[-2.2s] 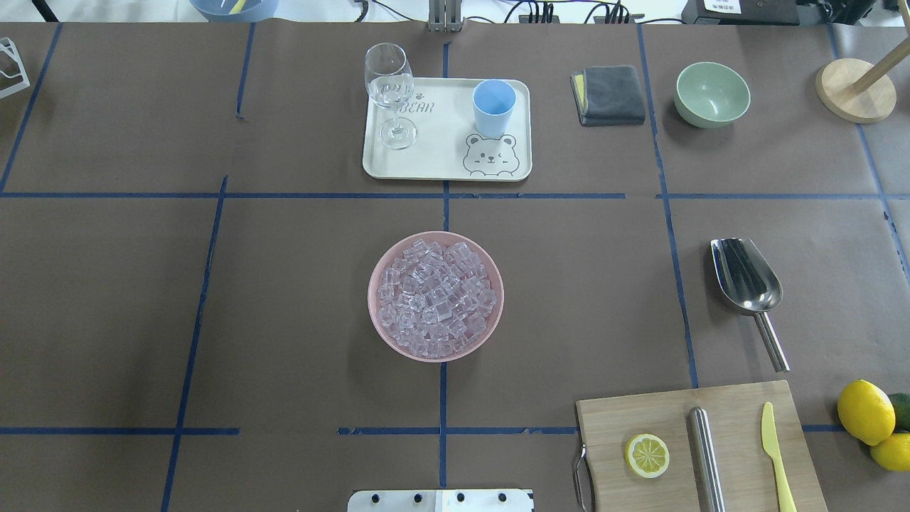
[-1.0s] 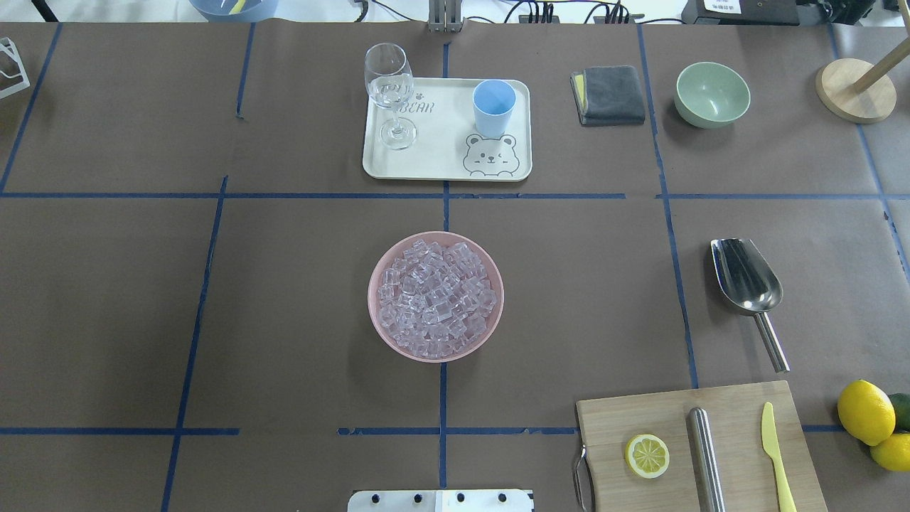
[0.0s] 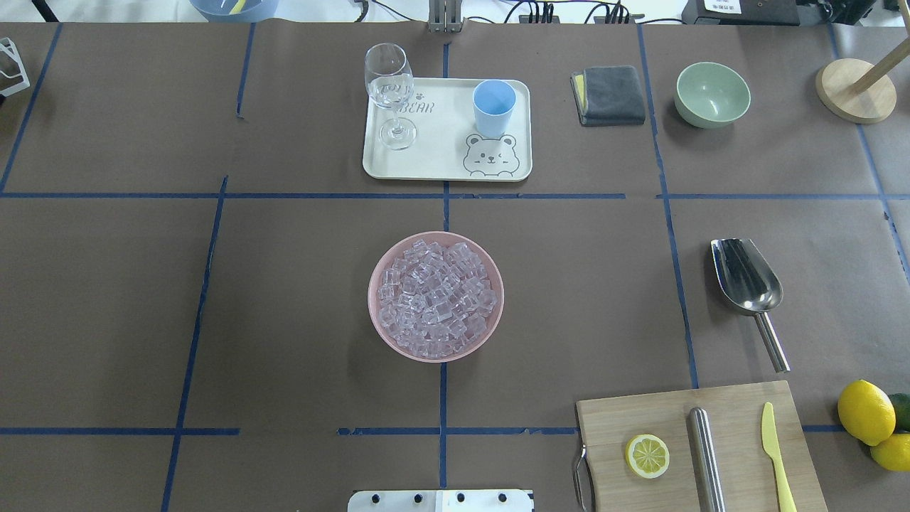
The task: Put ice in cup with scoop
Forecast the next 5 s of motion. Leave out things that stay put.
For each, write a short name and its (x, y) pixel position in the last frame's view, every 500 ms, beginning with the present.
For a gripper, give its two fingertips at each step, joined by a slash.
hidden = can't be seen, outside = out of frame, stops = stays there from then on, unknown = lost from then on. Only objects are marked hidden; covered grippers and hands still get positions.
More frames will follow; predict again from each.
metal scoop: (748, 289) (748, 289) (748, 289) (748, 289) (748, 289) (748, 289) (748, 289) (748, 289) (748, 289) (744, 287) (720, 273)
robot's left gripper: outside (129, 129)/(144, 174) (256, 211)/(259, 259) (330, 262)/(331, 314) (357, 274)/(357, 327) (374, 282)/(376, 334) stops
robot's right gripper: outside outside outside (902, 182)/outside (874, 198)/outside (826, 221)/(879, 211) (771, 281)/(824, 272) (744, 334)/(797, 327) (747, 347)/(790, 342) (758, 351)/(770, 349) (750, 350)/(762, 348)

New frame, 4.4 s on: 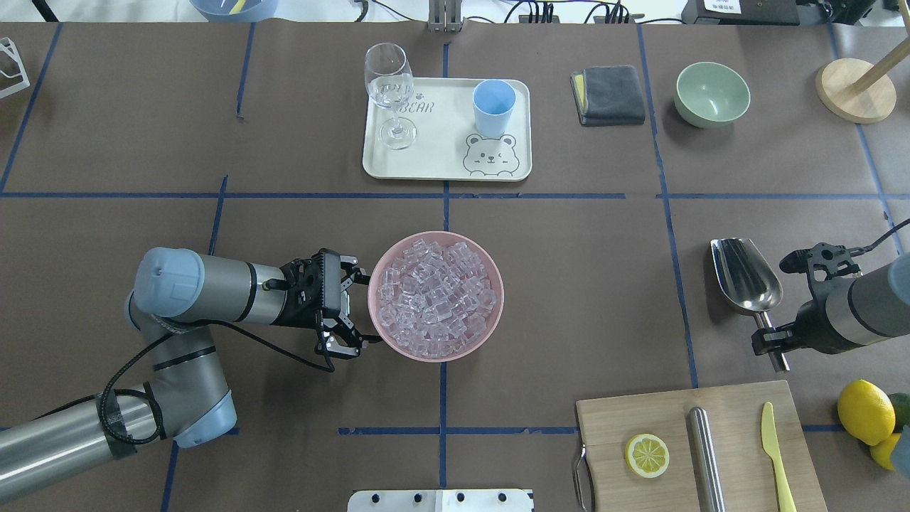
metal scoop: (748, 289) (724, 276) (699, 262) (675, 249) (627, 260) (577, 271) (533, 284) (494, 297) (472, 310) (465, 320) (455, 317)
robot's right gripper: (757, 350)/(772, 348) (753, 350)/(765, 348) (732, 348)/(742, 343) (715, 311)/(723, 303) (691, 303)/(699, 294) (634, 315)/(644, 305) (593, 346)/(603, 333) (573, 361)/(582, 347) (553, 366)/(563, 352) (545, 373)/(554, 359) (531, 369)/(539, 356)

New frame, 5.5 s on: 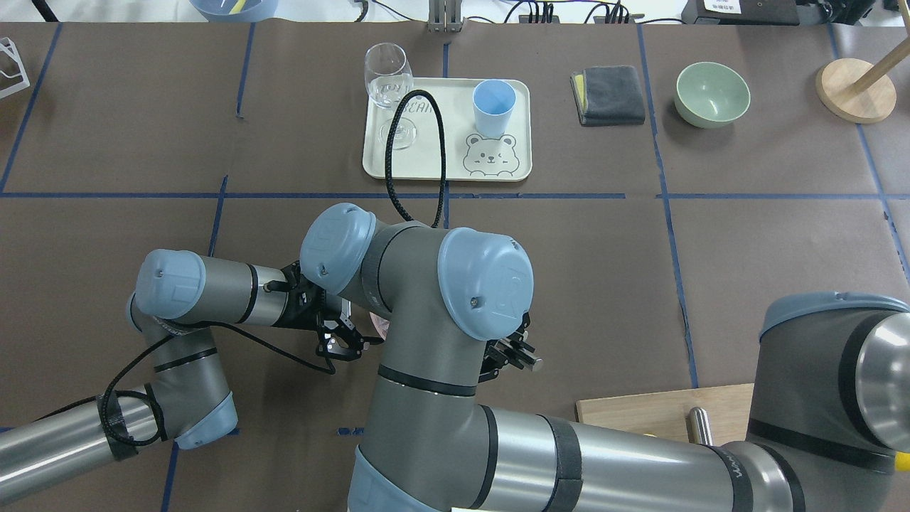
metal scoop: (446, 313) (445, 311) (451, 312) (461, 312) (461, 310) (460, 300) (476, 257) (498, 203) (521, 158) (546, 135) hidden
robot's right gripper: (520, 363)/(528, 351) (517, 361)/(524, 349) (528, 363)/(535, 351) (531, 363)/(539, 352) (523, 360)/(531, 349) (520, 357)/(529, 346) (515, 336)/(525, 326) (543, 267)/(554, 259) (569, 203)/(579, 196) (597, 180)/(606, 171) (608, 168)/(617, 159)

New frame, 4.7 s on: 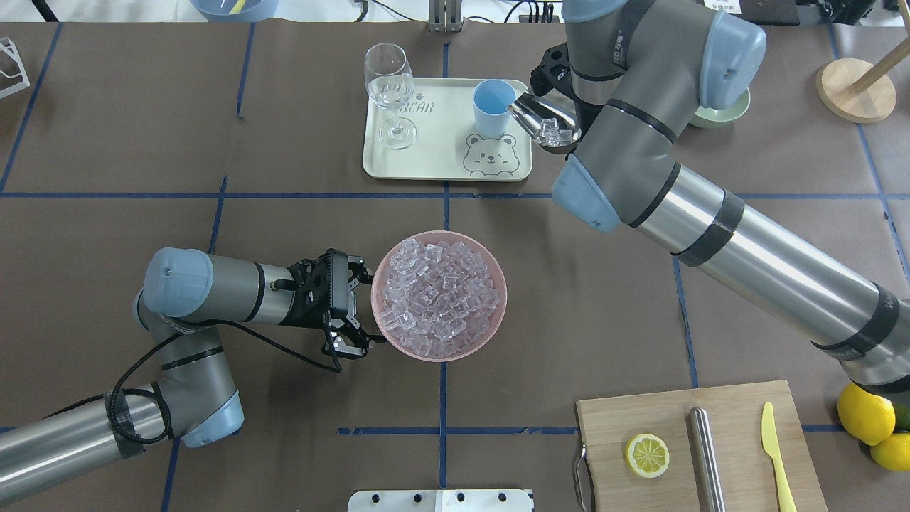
metal scoop: (556, 127) hidden hidden hidden hidden hidden (563, 88) (591, 93) (651, 151) (703, 217) (720, 258)
robot's right gripper: (603, 176)/(612, 168) (605, 160)/(614, 151) (600, 144)/(609, 135) (598, 135)/(607, 126) (600, 133)/(609, 123) (601, 131)/(610, 122) (598, 128)/(609, 120) (601, 148)/(616, 145) (656, 221)/(671, 222) (700, 286)/(714, 286) (722, 337)/(735, 337)

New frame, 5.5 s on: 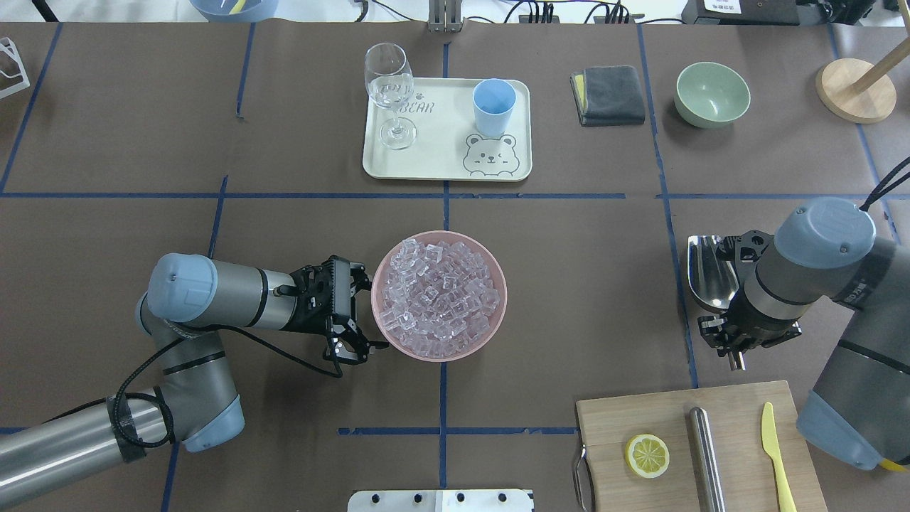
robot's left gripper: (383, 292)/(384, 344) (383, 293)/(384, 344) (383, 292)/(384, 344) (382, 292)/(384, 344) (381, 291)/(383, 343) (376, 278)/(379, 330) (319, 189)/(331, 239) (224, 114)/(248, 159) (42, 50)/(86, 88) outside outside
robot's right gripper: (719, 351)/(732, 351) (705, 350)/(741, 350) (684, 313)/(741, 314) (750, 244)/(806, 236) outside outside outside stops

